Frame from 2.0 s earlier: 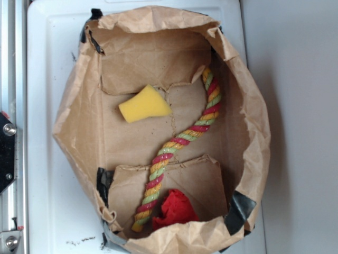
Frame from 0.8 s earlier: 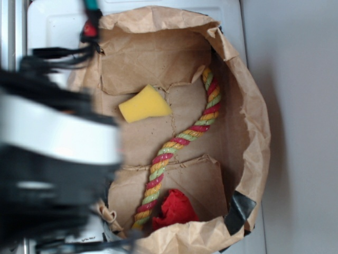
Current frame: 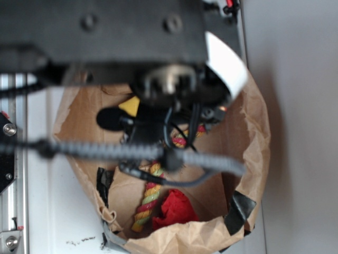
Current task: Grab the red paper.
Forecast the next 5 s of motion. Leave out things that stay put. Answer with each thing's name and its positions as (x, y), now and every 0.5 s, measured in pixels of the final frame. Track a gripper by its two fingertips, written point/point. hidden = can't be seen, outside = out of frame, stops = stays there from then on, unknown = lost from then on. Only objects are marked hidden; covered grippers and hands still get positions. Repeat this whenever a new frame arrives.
robot's right gripper: (193, 50)/(174, 114) (215, 51)/(177, 94) (217, 97)/(173, 130) (221, 141)/(173, 169) (220, 140)/(173, 168) (219, 127)/(172, 156) (206, 102)/(163, 145) (175, 84)/(147, 143) (174, 84)/(148, 145) (194, 107)/(159, 161) (215, 127)/(172, 164)

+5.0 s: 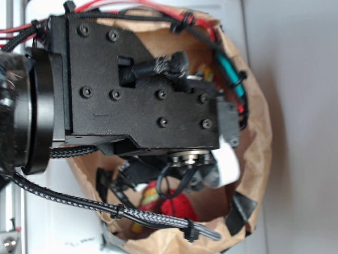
robot's right gripper: (215, 127)/(172, 164) (212, 144)/(165, 170) (224, 152)/(178, 176) (233, 158)/(186, 179) (233, 158)/(185, 179) (233, 159)/(185, 180) (231, 185)/(182, 203) (219, 200)/(168, 215) (213, 209)/(162, 222) (221, 224)/(172, 232) (224, 228)/(182, 234)

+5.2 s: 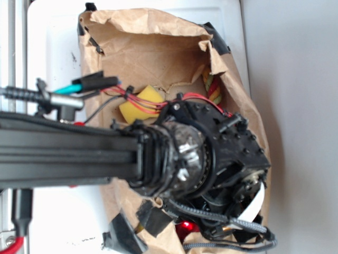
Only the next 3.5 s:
crumpled red paper: (180, 216) (154, 209) (130, 201) (111, 190) (104, 178) (118, 160) (137, 142) (152, 128)
robot's right gripper: (222, 228)/(185, 234) (192, 221)/(156, 236) (156, 180)/(133, 215) (133, 165)/(128, 208) (127, 136)/(128, 182) (140, 111)/(145, 156) (155, 90)/(162, 136) (167, 78)/(176, 123)

